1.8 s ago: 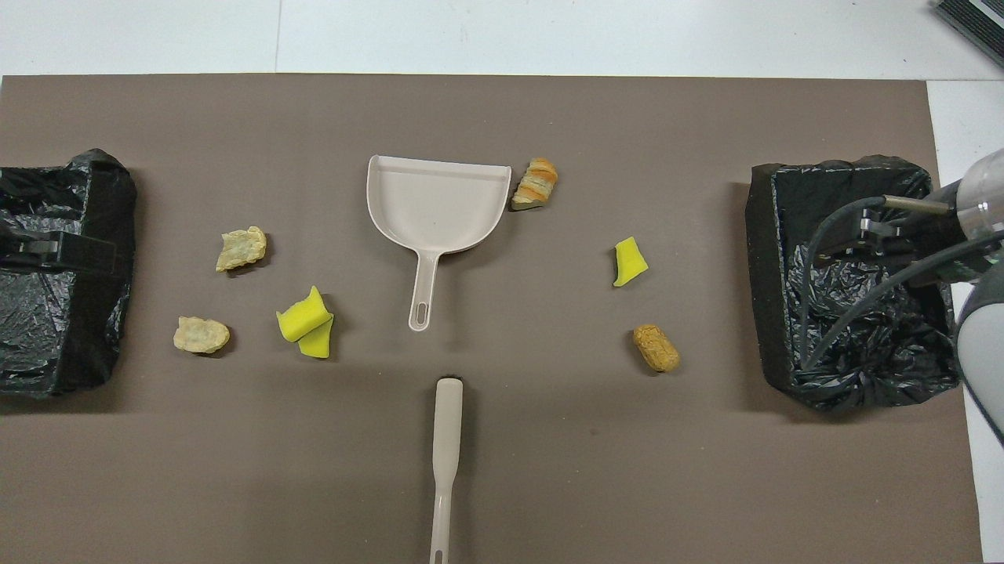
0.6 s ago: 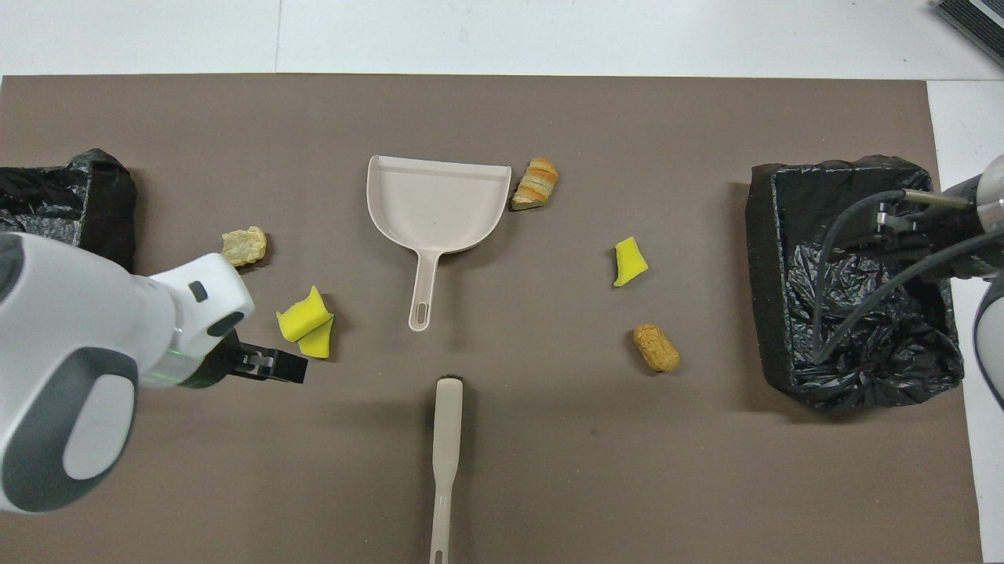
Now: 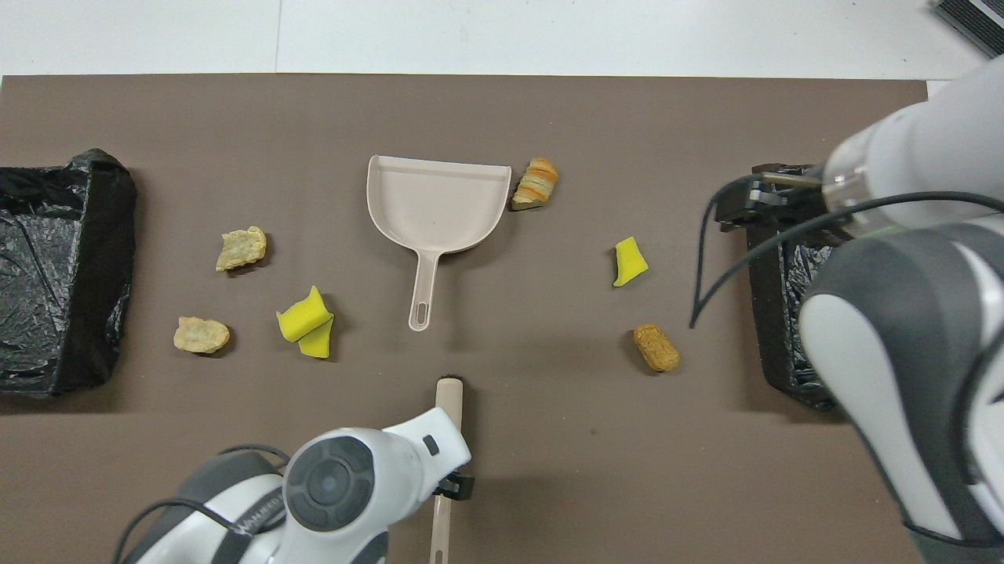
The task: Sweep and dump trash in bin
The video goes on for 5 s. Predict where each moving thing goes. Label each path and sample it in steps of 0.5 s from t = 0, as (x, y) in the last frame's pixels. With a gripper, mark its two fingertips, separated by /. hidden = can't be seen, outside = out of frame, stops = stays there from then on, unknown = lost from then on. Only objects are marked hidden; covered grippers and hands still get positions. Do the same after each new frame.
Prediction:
beige dustpan: (436, 219) (436, 219) (436, 219) (436, 219) (436, 219) (435, 220) (433, 196) (437, 212) (451, 256) (457, 288) (450, 296)
beige hand brush: (445, 467) (445, 467) (445, 467) (445, 467) (445, 467) (420, 473) (348, 460) (239, 407) (144, 371) (146, 360) (225, 347)
pale oval bread piece: (201, 335) (201, 335) (201, 335) (201, 335) (201, 335) (201, 335) (201, 335) (201, 335) (201, 335) (201, 335) (261, 326)
robot's left gripper: (453, 479)/(394, 464) (474, 530)/(417, 515) (467, 532)/(420, 521) (448, 521)/(431, 517) (437, 517)/(420, 514) (410, 526)/(392, 524) (354, 539)/(334, 537) (260, 464)/(240, 469) (146, 420)/(126, 424) (163, 405)/(145, 407) (246, 392)/(229, 396)
robot's right gripper: (794, 236)/(715, 222) (589, 254)/(524, 243) (484, 289)/(422, 284) (455, 302)/(405, 301) (450, 298)/(405, 296) (438, 298)/(419, 297) (444, 278)/(423, 279) (496, 287)/(478, 299) (538, 278)/(530, 297) (548, 287)/(547, 307) (535, 285)/(534, 305)

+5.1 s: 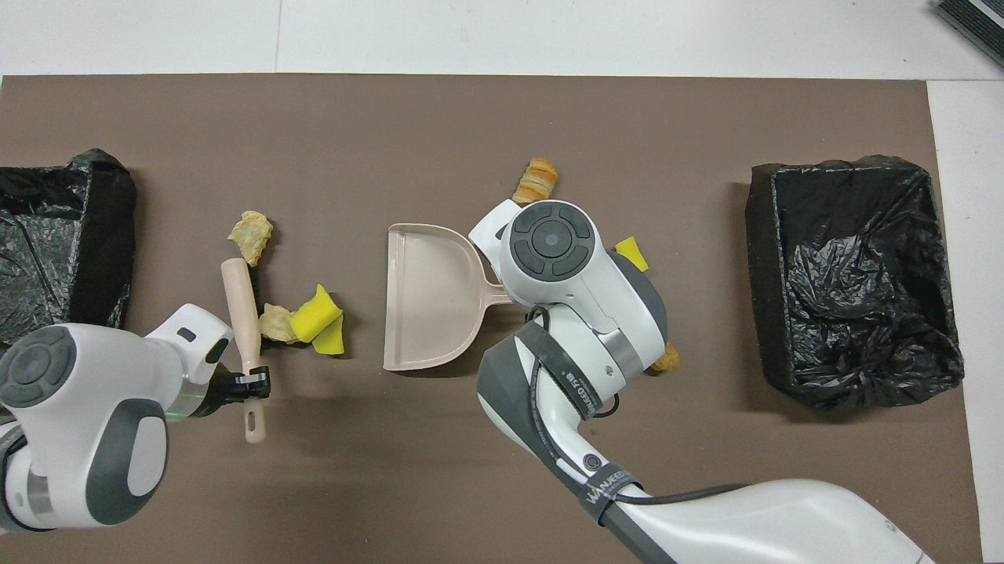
beige dustpan: (447, 296) (439, 296) (430, 282) (425, 274) (408, 245) (406, 262) (413, 255) (425, 231) (470, 221) (704, 214) (887, 235)
beige hand brush: (246, 343) (341, 331) (335, 305) (331, 290) (223, 276) (327, 288) (347, 279) (280, 256) (282, 277) (350, 375) (401, 433)
striped bread piece: (251, 237) (257, 232) (257, 232) (257, 232) (257, 232) (358, 235) (407, 228) (414, 201) (454, 189) (674, 179) (850, 199)
pale oval bread piece: (278, 323) (376, 313) (380, 298) (383, 288) (371, 253) (370, 272) (398, 264) (401, 239) (446, 232) (673, 227) (851, 247)
yellow sponge piece: (314, 313) (413, 320) (426, 297) (433, 284) (415, 256) (414, 275) (421, 266) (435, 243) (485, 233) (722, 226) (907, 247)
yellow sponge piece: (328, 334) (413, 343) (421, 326) (425, 316) (407, 288) (406, 305) (413, 299) (427, 275) (475, 268) (706, 265) (887, 287)
robot's left gripper: (264, 387)/(248, 391) (358, 376)/(343, 380) (407, 356)/(391, 360) (281, 322)/(263, 328) (226, 323)/(210, 326) (332, 335)/(316, 336) (363, 329)/(347, 331) (279, 303)/(262, 306) (317, 361)/(298, 364) (382, 457)/(364, 459) (422, 483)/(405, 485)
robot's right gripper: (532, 284)/(531, 303) (523, 284)/(523, 304) (518, 277)/(517, 297) (508, 262)/(506, 281) (493, 245)/(490, 263) (489, 257)/(488, 276) (493, 251)/(491, 270) (507, 223)/(506, 242) (638, 195)/(640, 216) (865, 188)/(867, 211) outside

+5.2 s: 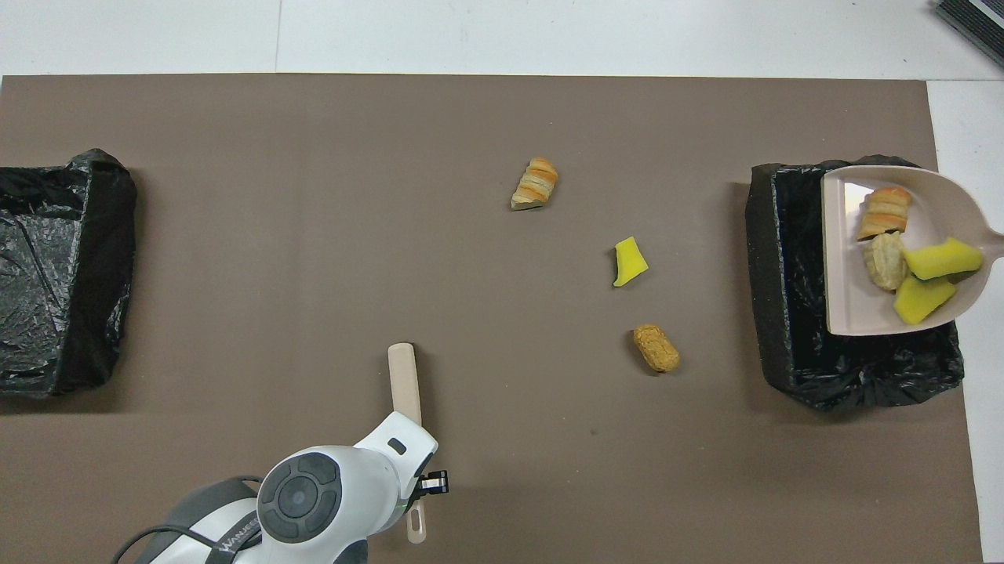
beige dustpan: (922, 249) (921, 255) (898, 262) (943, 266) (889, 240) (829, 220) (687, 179) (542, 160) (422, 204) (416, 216) (416, 216)
striped bread piece: (885, 213) (863, 220) (813, 226) (805, 228) hidden hidden hidden (813, 243) stops
pale oval bread piece: (886, 260) (860, 268) (803, 277) (794, 280) hidden hidden hidden (794, 280) stops
yellow sponge piece: (943, 260) (912, 260) (844, 255) (830, 279) hidden hidden hidden (830, 284) stops
yellow sponge piece: (922, 299) (896, 301) (836, 298) (824, 311) stops
robot's left gripper: (424, 481)/(403, 484) (395, 411)/(337, 425) (290, 327)/(225, 333) (181, 282)/(104, 285) (146, 283)/(62, 286) (142, 282)/(59, 285) (143, 283)/(60, 285) (134, 272)/(51, 273) (138, 261)/(56, 251) (144, 263)/(62, 252) (182, 255)/(105, 244)
robot's right gripper: outside outside outside outside outside (837, 219)/(822, 242) (638, 230)/(617, 240) (472, 256)/(452, 258) (426, 288)/(406, 289) (430, 282)/(404, 282) (540, 215)/(472, 203)

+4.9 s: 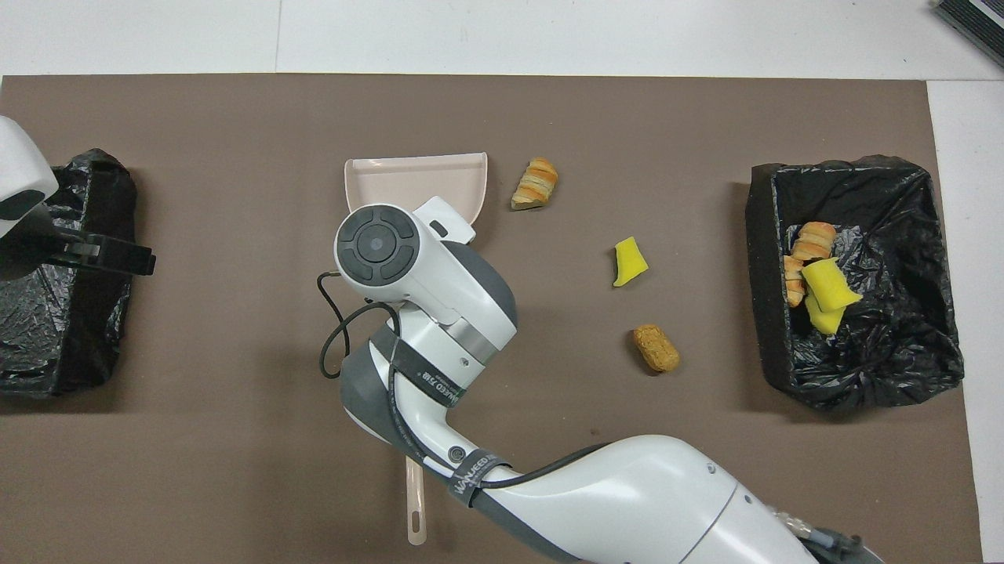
beige dustpan: (416, 216) (416, 216) (416, 216) (416, 216) (405, 207) (364, 172) (323, 157) (307, 192) (315, 235) (330, 235) (334, 234)
beige hand brush: (411, 439) (411, 439) (411, 439) (411, 439) (411, 439) (411, 439) (411, 439) (411, 439) (414, 434) (449, 379) (481, 352)
robot's left gripper: (158, 260)/(79, 249) (318, 249)/(250, 241) (435, 265)/(376, 266) (440, 283)/(384, 282) (427, 282)/(407, 281) (367, 236)/(348, 231) (259, 226)/(244, 213) (206, 258)/(201, 240) (231, 261)/(228, 242) (231, 257)/(229, 237) (267, 256)/(265, 236)
robot's right gripper: (503, 228)/(438, 219) (681, 207)/(607, 194) (837, 228)/(753, 219) (834, 245)/(749, 238) (805, 256)/(721, 250) (634, 381)/(558, 381) (481, 475)/(416, 478) (443, 489)/(393, 492) (420, 492)/(403, 493) (462, 429)/(444, 428) (604, 338)/(587, 335)

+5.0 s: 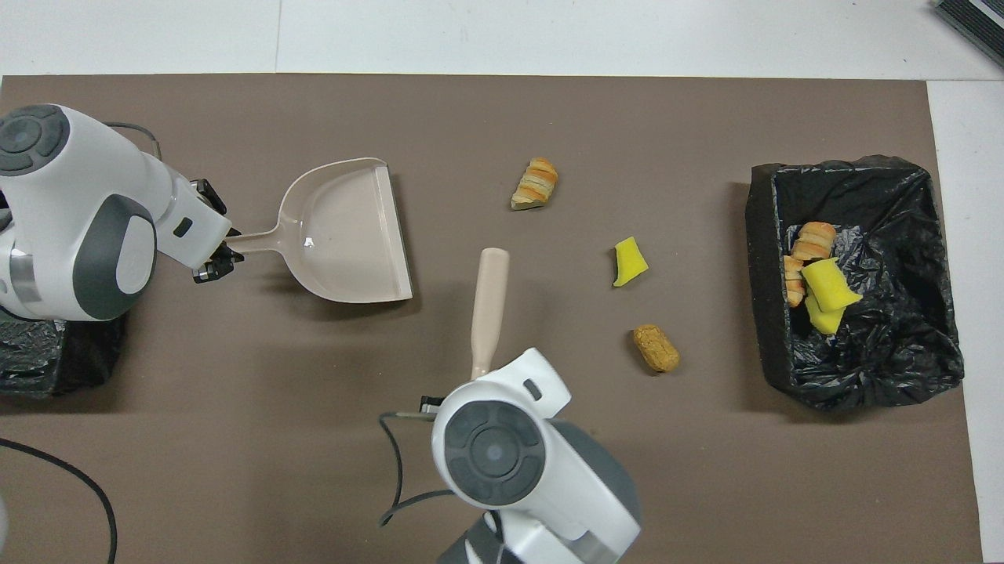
beige dustpan: (334, 233) (390, 238) (394, 235) (401, 211) (412, 195) (416, 194) (441, 216) (466, 249) (470, 262) stops
beige hand brush: (483, 349) (671, 217) (659, 195) (523, 239) (477, 255) (579, 263) (685, 322) (704, 356) (688, 348) (585, 291) (559, 316)
striped bread piece: (535, 185) (535, 185) (535, 185) (489, 214) (442, 218) (450, 219) (476, 242) (504, 272) (509, 284) (516, 292) (499, 296)
yellow sponge piece: (629, 262) (629, 262) (629, 262) hidden (629, 262) hidden (629, 262) (629, 262) (629, 262) (546, 235) (457, 264)
robot's left gripper: (270, 256)/(268, 236) (300, 258)/(297, 239) (306, 237)/(304, 219) (319, 230)/(314, 212) (327, 213)/(324, 195) (323, 208)/(322, 190) (358, 238)/(356, 220) (382, 279)/(379, 261) (389, 299)/(385, 280) stops
robot's right gripper: (615, 333)/(597, 330) (684, 269)/(666, 271) (622, 254)/(606, 258) (515, 301)/(500, 304) (493, 311)/(477, 314) (595, 332)/(576, 333) (717, 389)/(699, 389) (724, 421)/(708, 423) (645, 370)/(630, 373) (537, 347)/(521, 349) (567, 380)/(549, 382)

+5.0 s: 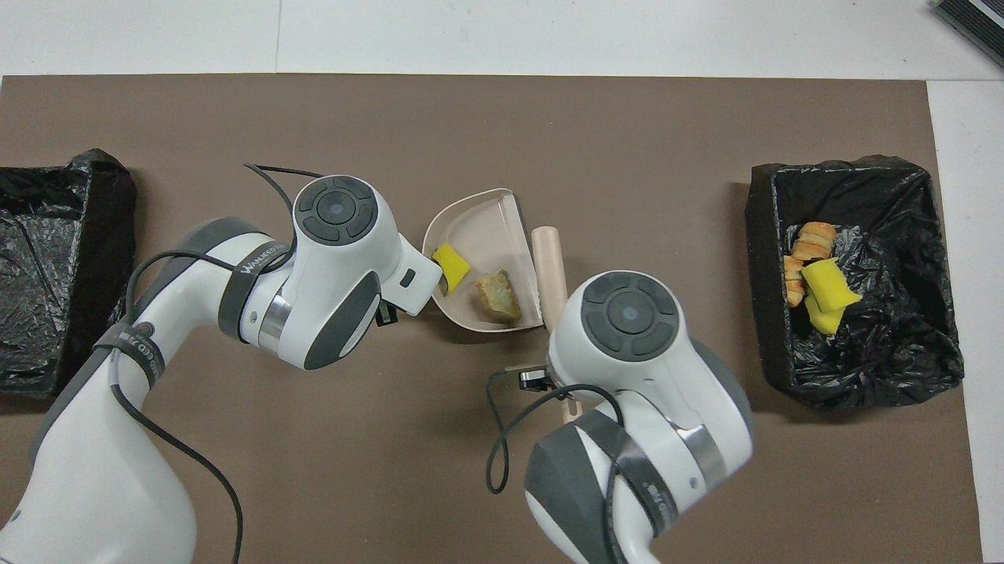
beige dustpan: (471, 265) (481, 277) (517, 316) (518, 329) (505, 323) (470, 288) (413, 262) (284, 239) (105, 256) (34, 262) (3, 258)
beige hand brush: (557, 318) (633, 349) (688, 370) (667, 366) (585, 350) (581, 330) (561, 343) (477, 402) (425, 437) stops
striped bread piece: (497, 296) (495, 311) (537, 345) (536, 360) (527, 353) (481, 319) (423, 296) (292, 275) (113, 292) hidden hidden
yellow sponge piece: (450, 266) (458, 278) (492, 311) (497, 323) (488, 321) (447, 290) (393, 264) (267, 238) (90, 251) hidden hidden
brown nugget: hidden hidden (641, 350) (618, 337) (523, 292) (460, 248) (408, 219) (288, 191) (116, 206) (40, 215) (5, 215)
robot's left gripper: (383, 296)/(379, 277) (410, 324)/(405, 304) (430, 364)/(425, 344) (434, 370)/(429, 350) (423, 345)/(418, 326) (356, 302)/(353, 283) (265, 256)/(265, 235) (119, 248)/(120, 226) outside outside outside
robot's right gripper: (578, 382)/(560, 384) (676, 427)/(659, 425) (698, 429)/(681, 428) (610, 417)/(594, 418) (577, 393)/(560, 394) (594, 393)/(577, 393) (537, 434)/(519, 434) (444, 476)/(426, 476) (434, 494)/(417, 494) (450, 483)/(398, 483) (532, 400)/(463, 382)

